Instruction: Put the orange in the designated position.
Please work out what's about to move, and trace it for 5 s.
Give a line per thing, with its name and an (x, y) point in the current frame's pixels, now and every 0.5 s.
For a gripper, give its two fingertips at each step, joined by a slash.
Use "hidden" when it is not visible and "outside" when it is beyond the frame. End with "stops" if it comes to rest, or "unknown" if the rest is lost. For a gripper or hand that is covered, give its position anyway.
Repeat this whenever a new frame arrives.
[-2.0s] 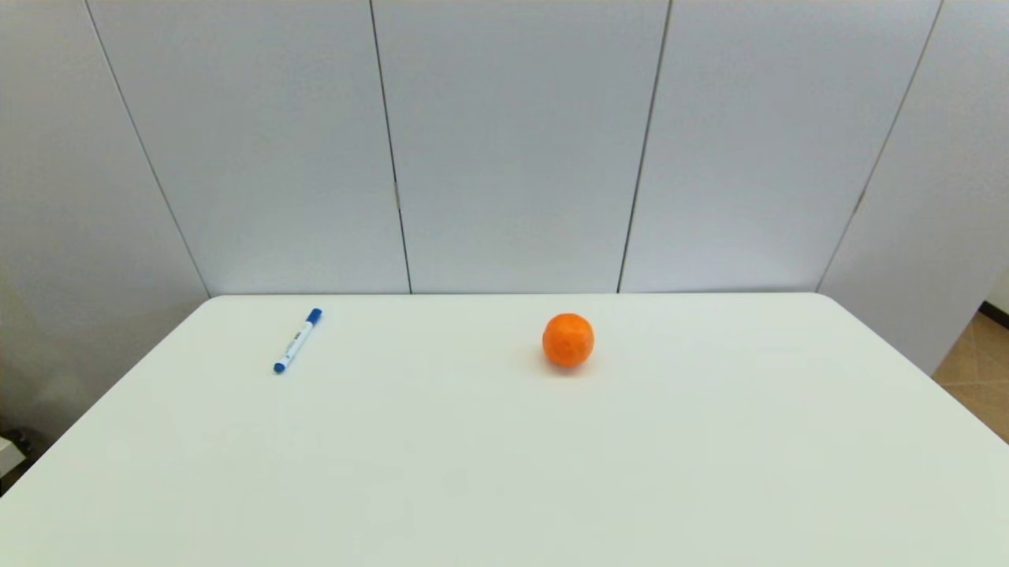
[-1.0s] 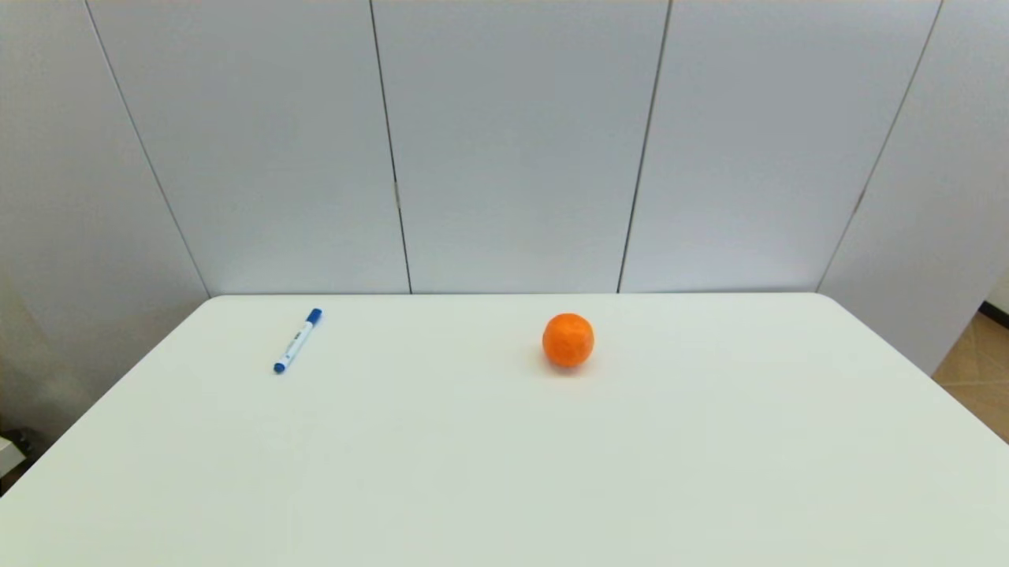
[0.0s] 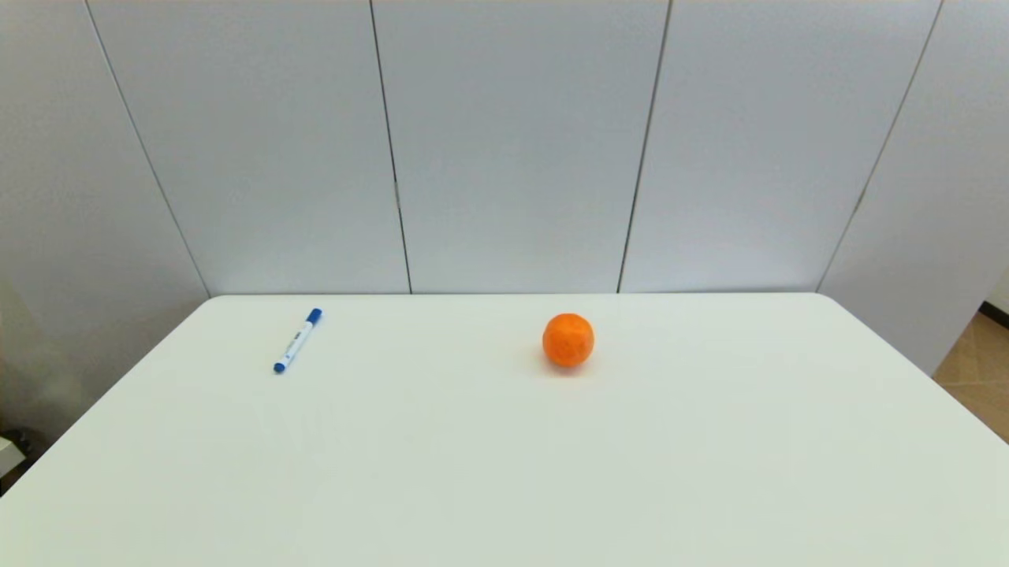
robot's left gripper: outside outside outside (116, 99)/(217, 117) (338, 163)/(417, 184) (474, 218)/(544, 245) (526, 275)/(591, 309) (530, 305)/(591, 340) (540, 313)/(598, 346) (540, 334)/(595, 366) (556, 302)/(611, 332)

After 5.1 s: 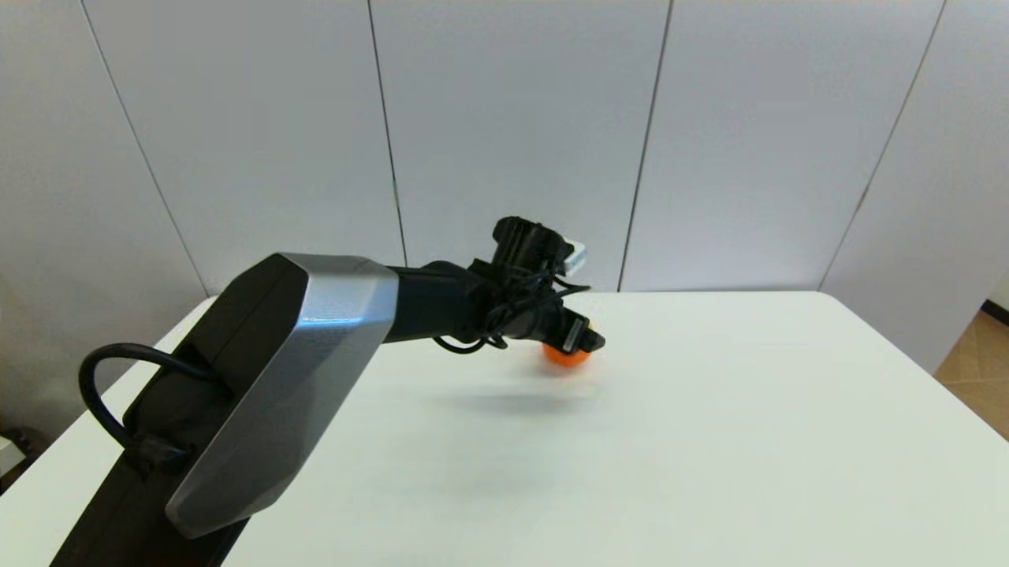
orange: (568, 340) (568, 340) (568, 340) (568, 340) (568, 341) (569, 342) (572, 342) (568, 331) (542, 295) (464, 246) (357, 218)
robot's left gripper: (554, 309)/(609, 339) (551, 321)/(605, 353) (552, 323)/(606, 354) (554, 323)/(607, 353) (554, 327)/(606, 358) (554, 328)/(606, 358) (563, 329)/(599, 350) (564, 319)/(600, 340) (531, 284)/(569, 303) (451, 225)/(491, 238) (335, 202)/(379, 210)

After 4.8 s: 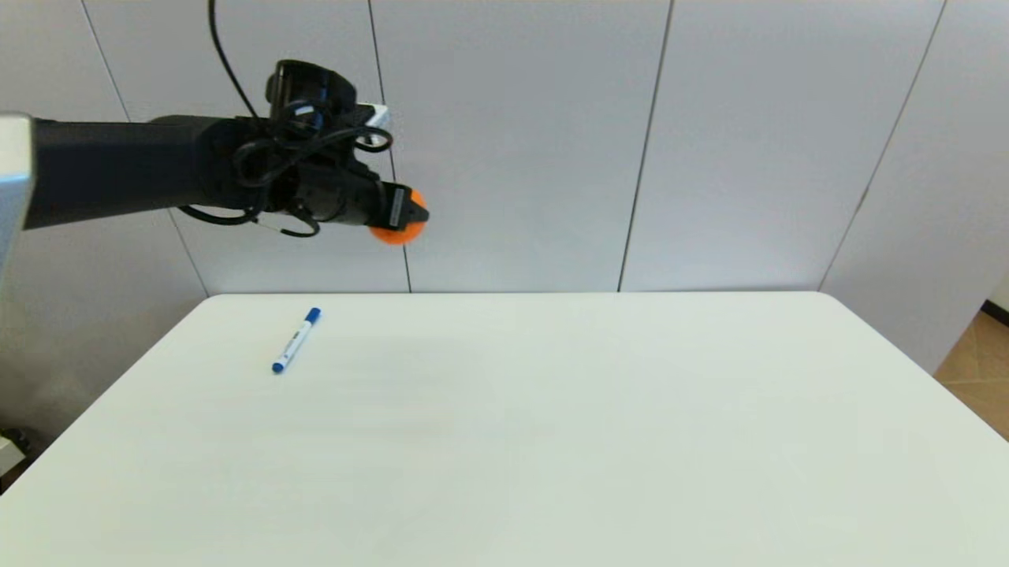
orange: (397, 216) (295, 222) (226, 240) (208, 266) (232, 295) (249, 306) (259, 315) stops
robot's left gripper: (381, 204)/(423, 213) (278, 211)/(324, 218) (210, 231)/(260, 235) (192, 264)/(242, 266) (221, 289)/(266, 292) (241, 300)/(281, 302) (248, 312)/(287, 314) stops

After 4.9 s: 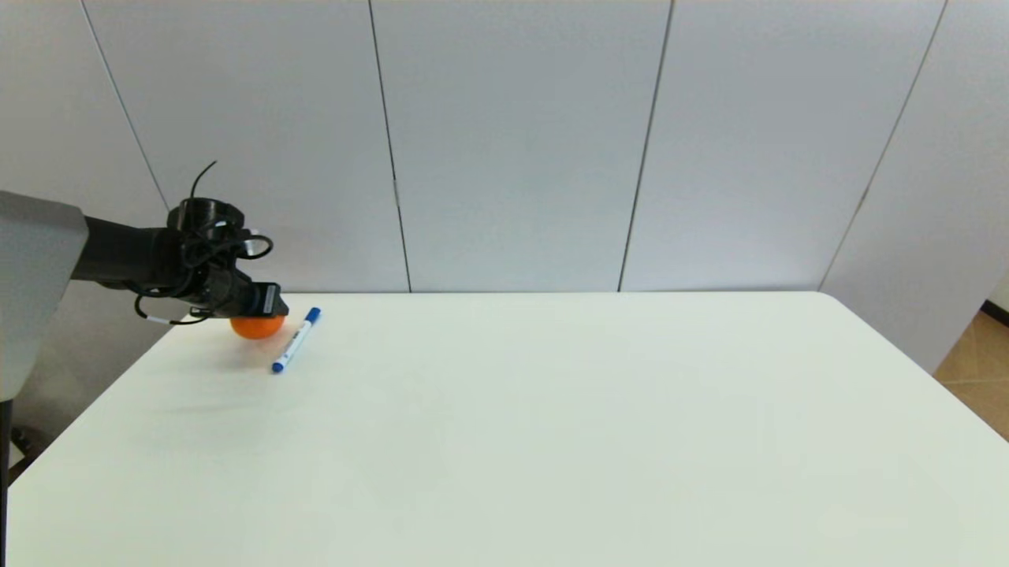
robot's left gripper: (246, 309)/(286, 311) (248, 312)/(287, 314) (247, 317)/(291, 319) (241, 315)/(294, 318) (231, 272)/(289, 277) (217, 216)/(283, 222) (178, 142)/(260, 156) (27, 81)/(147, 102) outside outside outside

